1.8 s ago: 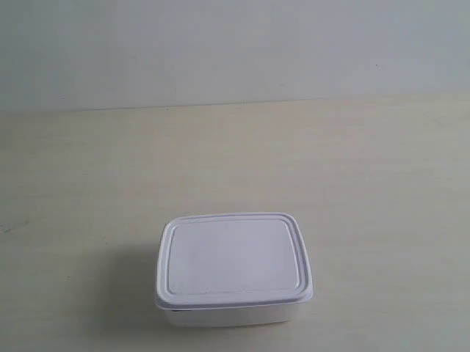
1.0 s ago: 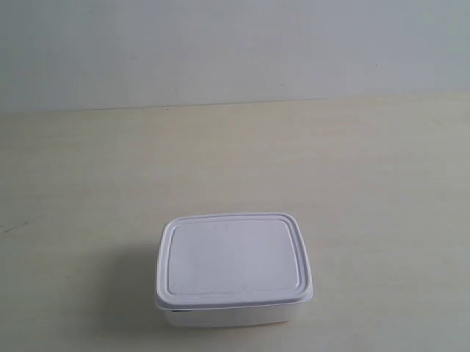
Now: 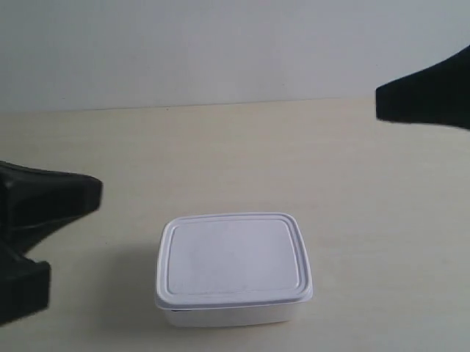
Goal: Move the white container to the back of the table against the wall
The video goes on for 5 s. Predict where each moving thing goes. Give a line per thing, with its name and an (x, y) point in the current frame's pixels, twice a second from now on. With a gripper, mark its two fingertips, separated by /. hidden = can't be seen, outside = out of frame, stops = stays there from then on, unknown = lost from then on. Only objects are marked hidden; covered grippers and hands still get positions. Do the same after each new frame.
white lidded container: (234, 269) (234, 269) (234, 269) (234, 269) (234, 269) (235, 264) (234, 247) (232, 216) (230, 185) (227, 156) (225, 140)
robot's left gripper: (96, 191)/(98, 192) (182, 298)/(184, 299) outside outside (203, 341)/(204, 342) (215, 333)/(216, 334) (200, 305)/(201, 305) (202, 266)/(203, 267) (212, 238)/(213, 238) (201, 200)/(202, 200) (197, 178)/(198, 178)
robot's right gripper: (374, 107)/(375, 107) (303, 281)/(303, 280) (284, 348)/(284, 347) (272, 342)/(273, 341) (264, 332)/(265, 331) (261, 324)/(262, 324) (271, 294)/(272, 294) (261, 254)/(262, 254) (255, 220)/(256, 220) (259, 185)/(259, 184) (247, 170)/(247, 170)

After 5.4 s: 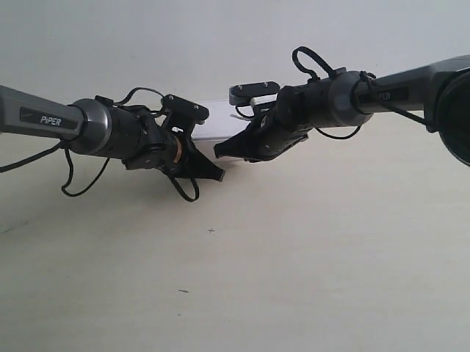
white lidded container: (224, 131) (223, 124) (222, 120) (222, 117) (222, 115) (222, 114) (222, 112) (222, 110) stops
robot's left gripper: (195, 168)/(196, 168) (199, 157)/(199, 157) (201, 147)/(202, 147) (201, 146)/(202, 146) (201, 140)/(201, 141) (192, 140)/(192, 140) (178, 140)/(179, 140) (140, 111)/(141, 111) (137, 109)/(137, 110) (128, 103)/(129, 103) (130, 92)/(131, 92)
robot's right gripper: (244, 157)/(244, 157) (239, 145)/(240, 144) (237, 138)/(237, 138) (236, 135)/(237, 135) (234, 129)/(235, 129) (233, 129)/(233, 129) (232, 128)/(233, 128) (229, 125)/(229, 125) (228, 122)/(228, 122) (230, 124)/(230, 124) (250, 123)/(251, 123)

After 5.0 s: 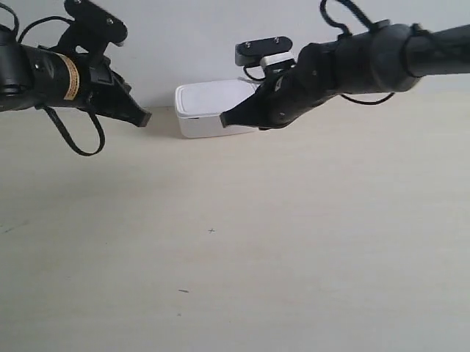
robot's left gripper: (130, 92)/(131, 92) (100, 43)/(102, 44) outside outside outside outside outside outside outside outside outside
robot's right gripper: (250, 123)/(251, 123) (354, 60)/(355, 60) outside outside outside outside outside outside outside stops

